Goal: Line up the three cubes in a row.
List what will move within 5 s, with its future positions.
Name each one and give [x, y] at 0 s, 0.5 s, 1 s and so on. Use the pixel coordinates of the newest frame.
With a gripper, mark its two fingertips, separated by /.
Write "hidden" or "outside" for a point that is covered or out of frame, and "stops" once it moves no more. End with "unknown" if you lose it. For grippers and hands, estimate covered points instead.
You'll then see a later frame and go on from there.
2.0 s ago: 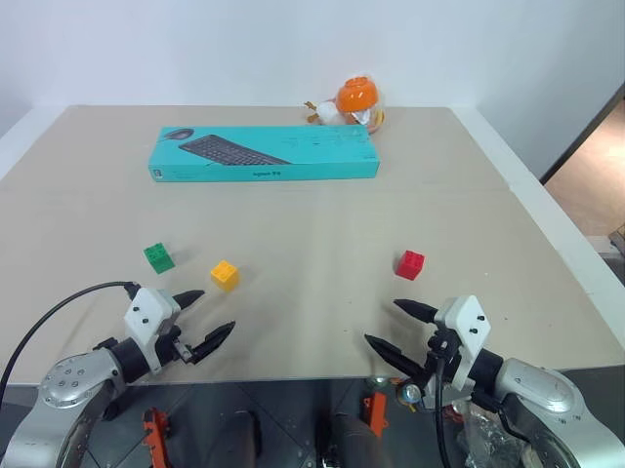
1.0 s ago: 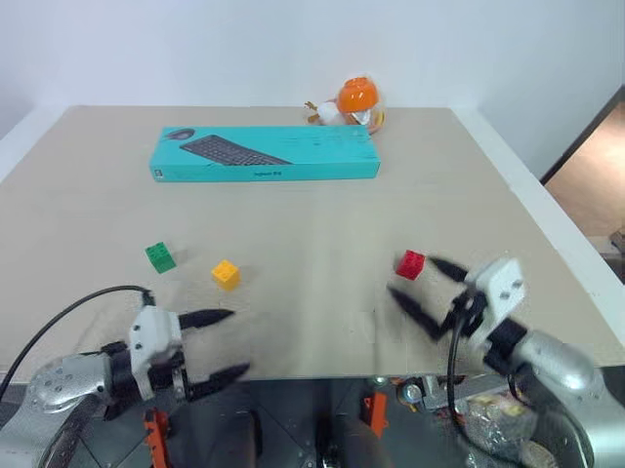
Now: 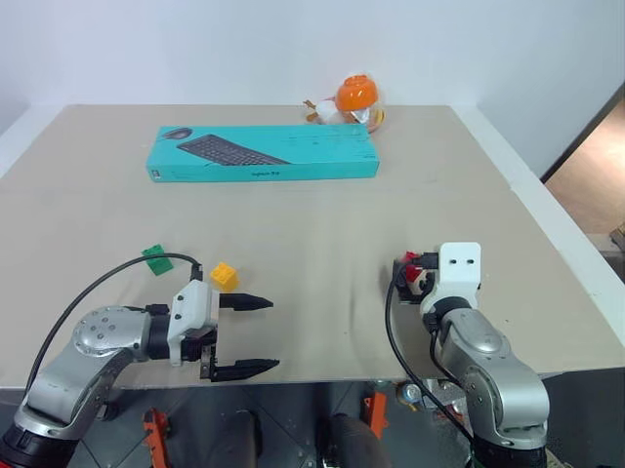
red cube: [410, 265] [411, 265] [395, 260] [349, 251] [326, 268] [321, 270] stops
left gripper: [273, 304]/[279, 362] [278, 305]/[285, 363] [277, 304]/[286, 360] [270, 298]/[283, 350] [267, 296]/[285, 346] [257, 272]/[281, 316] [250, 275]/[275, 316] [190, 252]/[231, 279] [155, 255]/[199, 266] [117, 261]/[166, 255] [128, 255]/[174, 251]
right gripper: [431, 257]/[395, 260] [425, 259]/[394, 264] [403, 256]/[384, 265] [355, 247]/[340, 263] [330, 258]/[322, 282] [325, 259]/[316, 284] [317, 260]/[317, 292] [315, 232]/[316, 277] [312, 234]/[311, 280] [312, 231]/[310, 279] [313, 228]/[310, 276]

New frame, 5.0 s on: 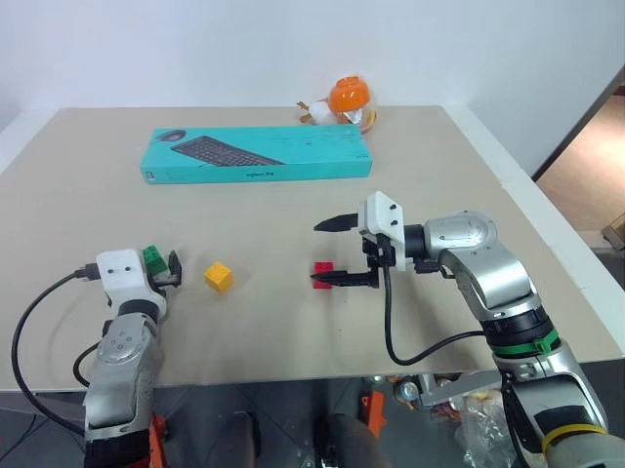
green cube: [156, 259] [149, 258] [170, 244] [209, 239] [246, 257] [283, 275] [282, 274] stops
left gripper: [128, 255]/[174, 251] [140, 257]/[158, 254] [158, 244]/[179, 245] [197, 234]/[216, 244] [237, 248]/[250, 263] [277, 261]/[284, 283] [277, 259]/[282, 284] [277, 254]/[277, 294] [233, 207]/[250, 245] [196, 230]/[230, 254] [196, 252]/[231, 265]
right gripper: [313, 228]/[310, 276] [316, 226]/[312, 274] [316, 225]/[312, 272] [320, 226]/[314, 274] [327, 228]/[319, 275] [334, 231]/[324, 276] [335, 231]/[326, 276] stops

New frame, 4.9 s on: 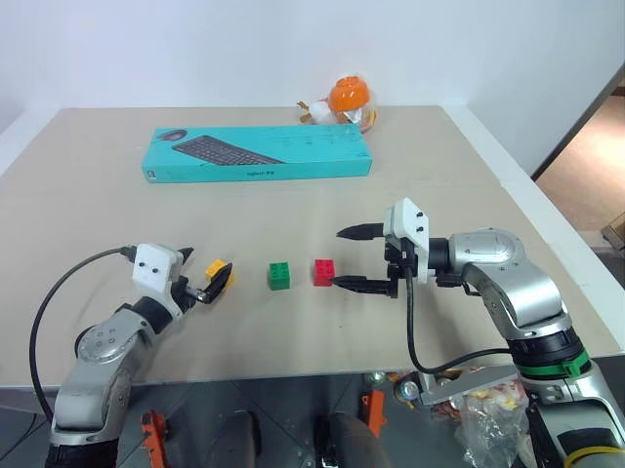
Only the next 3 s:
yellow cube: [221, 276] [216, 272] [228, 282] [234, 275] [235, 280] stops
left gripper: [193, 249]/[231, 263] [206, 267]/[229, 272] [223, 273]/[239, 289] [233, 262]/[243, 284] [235, 267]/[243, 290] [232, 255]/[239, 294] [200, 210]/[221, 241]
right gripper: [336, 235]/[330, 280] [334, 232]/[326, 277] [336, 231]/[328, 276] [336, 227]/[328, 272] [341, 233]/[332, 278] [344, 226]/[333, 270] [355, 197]/[336, 236]

